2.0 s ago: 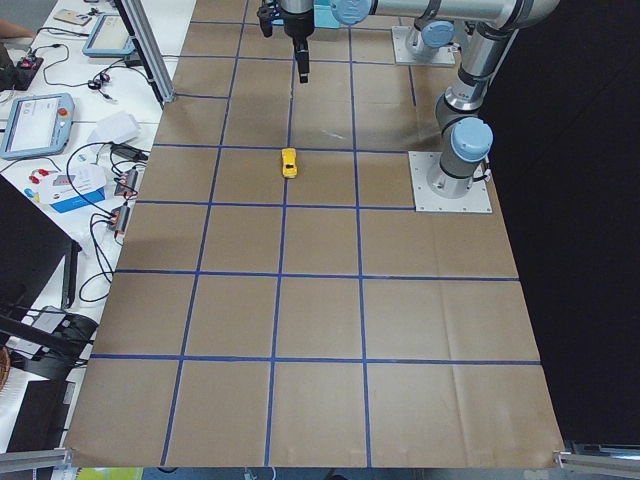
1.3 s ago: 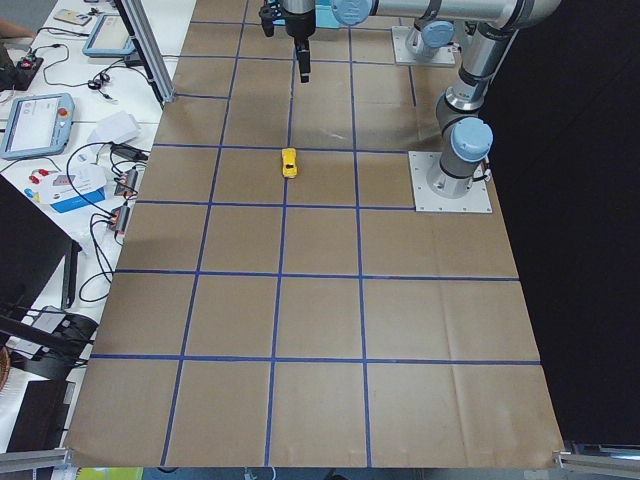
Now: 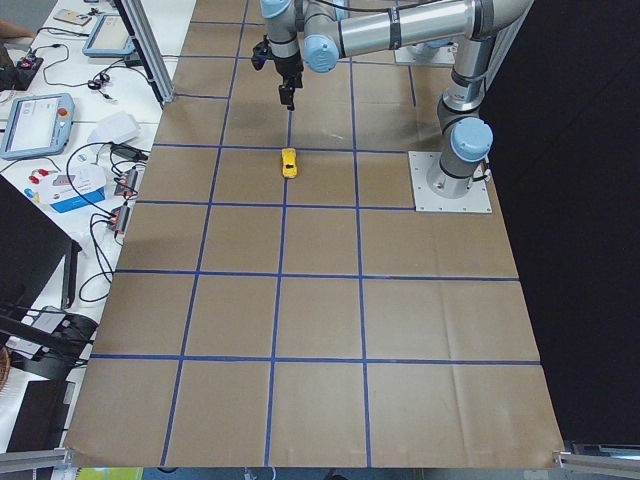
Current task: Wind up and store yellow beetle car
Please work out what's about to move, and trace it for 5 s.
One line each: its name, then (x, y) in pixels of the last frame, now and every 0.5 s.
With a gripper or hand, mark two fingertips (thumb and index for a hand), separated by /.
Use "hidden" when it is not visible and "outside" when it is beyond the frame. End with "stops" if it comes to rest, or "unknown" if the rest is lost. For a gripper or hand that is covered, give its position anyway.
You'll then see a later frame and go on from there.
robot's left gripper: (292, 110)/(300, 90) (292, 123)/(309, 107) (288, 128)/(312, 122) (281, 143)/(306, 143) (278, 150)/(303, 150) (278, 156)/(301, 154) (279, 159)/(300, 157) (284, 159)/(296, 158) (285, 152)/(297, 151) stops

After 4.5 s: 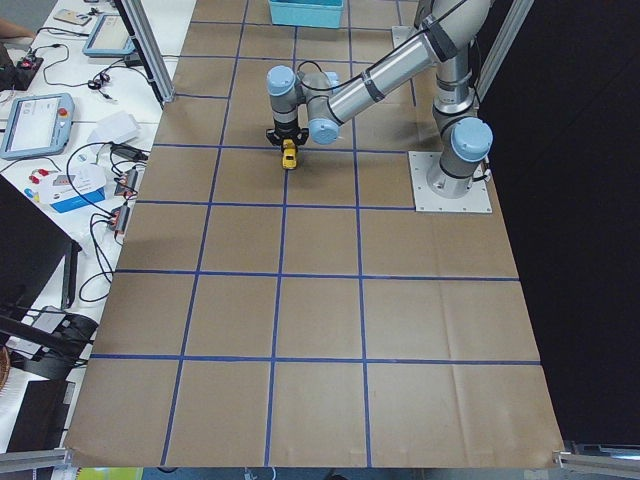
yellow beetle toy car: (289, 154) (288, 155) (288, 156) (289, 158) (289, 162) (288, 167) (287, 172) (287, 175) (288, 177) (288, 180) (288, 183)
robot's left gripper: (285, 150)/(297, 150) (284, 151)/(296, 151) (284, 153)/(296, 153) (285, 156)/(297, 155) (284, 158)/(296, 158) (283, 164)/(296, 164) (283, 169)/(295, 168) (283, 172)/(295, 171) (283, 175)/(295, 175) stops

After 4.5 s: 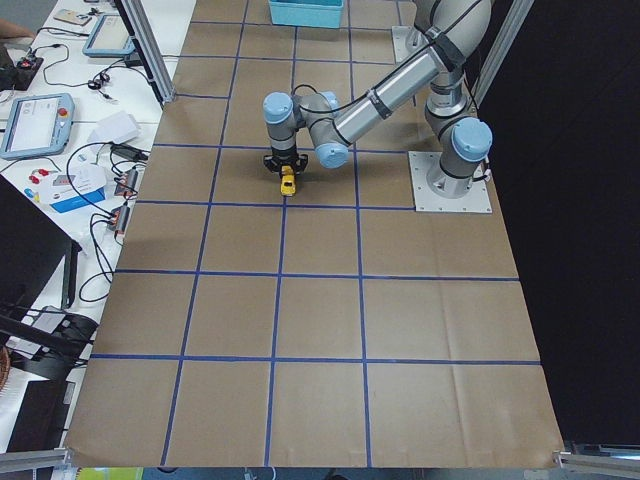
yellow beetle toy car: (288, 180) (288, 183) (288, 186) (288, 189) (288, 191) (289, 193) (290, 195) (291, 197) stops
robot's left gripper: (283, 177)/(296, 176) (284, 179)/(296, 179) (284, 183)/(296, 183) (284, 185)/(296, 185) (284, 187)/(297, 186) (286, 187)/(299, 187) (287, 190)/(299, 190) (287, 192)/(300, 192) stops

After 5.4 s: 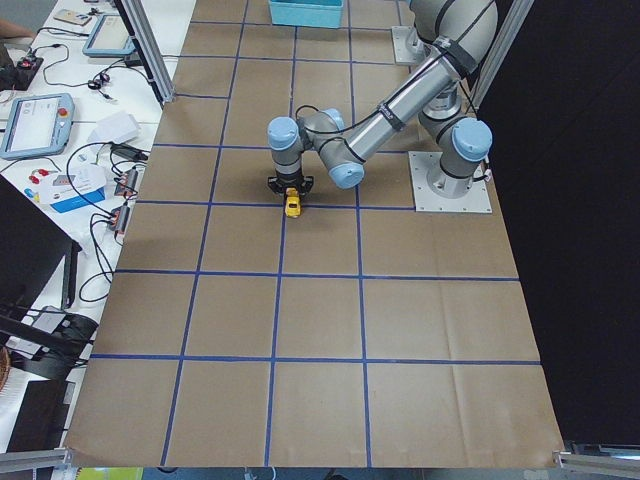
yellow beetle toy car: (292, 202) (293, 171) (293, 139) (294, 108) hidden hidden hidden hidden hidden hidden hidden
robot's left gripper: (288, 197)/(301, 197) (281, 196)/(307, 195) (280, 195)/(306, 195) (279, 195)/(305, 194) (278, 187)/(305, 184) (275, 157)/(302, 150) (269, 127)/(296, 116) (271, 105)/(296, 93) (285, 79)/(308, 66) (299, 70)/(315, 54) (308, 67)/(316, 48)
robot's right gripper: outside outside outside outside outside outside outside outside outside outside (313, 4)/outside

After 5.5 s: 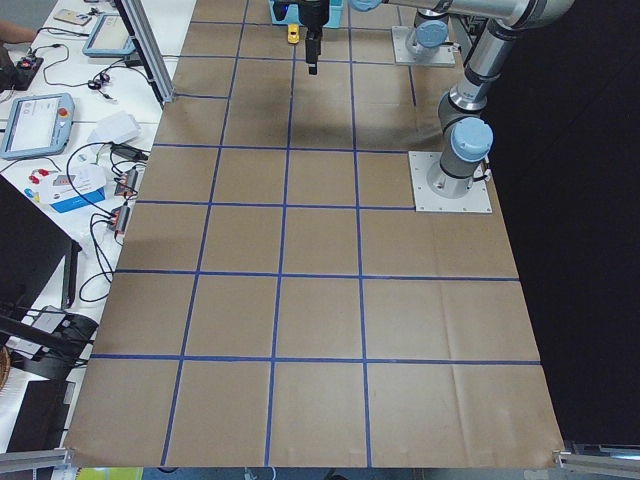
yellow beetle toy car: (293, 33) (293, 33) (293, 33) (293, 33) (293, 33) (287, 26) (274, 12) hidden hidden hidden hidden
human hand: outside outside outside outside outside outside outside outside (4, 171)/(12, 180) (13, 170)/(21, 177) (29, 169)/(39, 172)
robot's left gripper: (313, 75)/(317, 57) (316, 69)/(317, 48) (307, 69)/(307, 48) (307, 70)/(306, 49) (307, 71)/(307, 50) (309, 72)/(308, 51) (309, 72)/(309, 50) (311, 71)/(310, 50) (313, 70)/(312, 48) (307, 71)/(307, 49) (307, 75)/(307, 53)
robot's right gripper: (311, 7)/(292, 2) (300, 15)/(279, 13) (296, 23)/(277, 23) (303, 29)/(284, 28) (302, 33)/(286, 32) (296, 32)/(287, 31) (287, 20)/(277, 18) outside outside outside (312, 5)/outside

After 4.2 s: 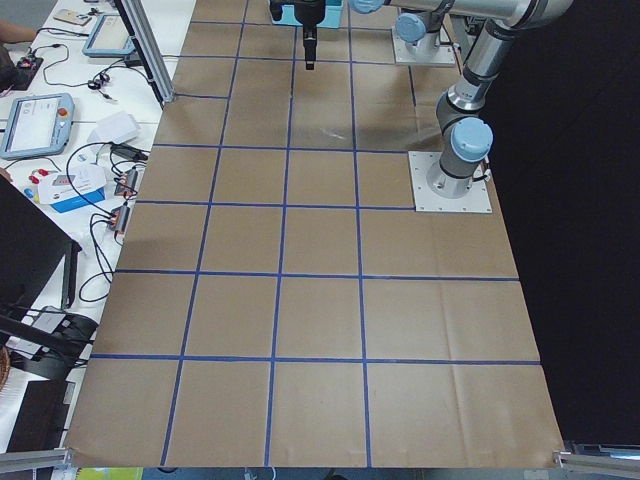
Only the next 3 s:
human hand: (4, 171)/(12, 180) (20, 169)/(29, 175) (36, 168)/(46, 170) (38, 167)/(46, 171) outside outside outside
robot's left gripper: (310, 70)/(309, 48) (307, 72)/(306, 50) (308, 76)/(307, 54) (308, 75)/(307, 53) (306, 74)/(306, 52) (301, 81)/(300, 60) (300, 85)/(299, 64)
robot's right gripper: outside (310, 3)/outside (312, 6)/(313, 0) outside outside outside outside

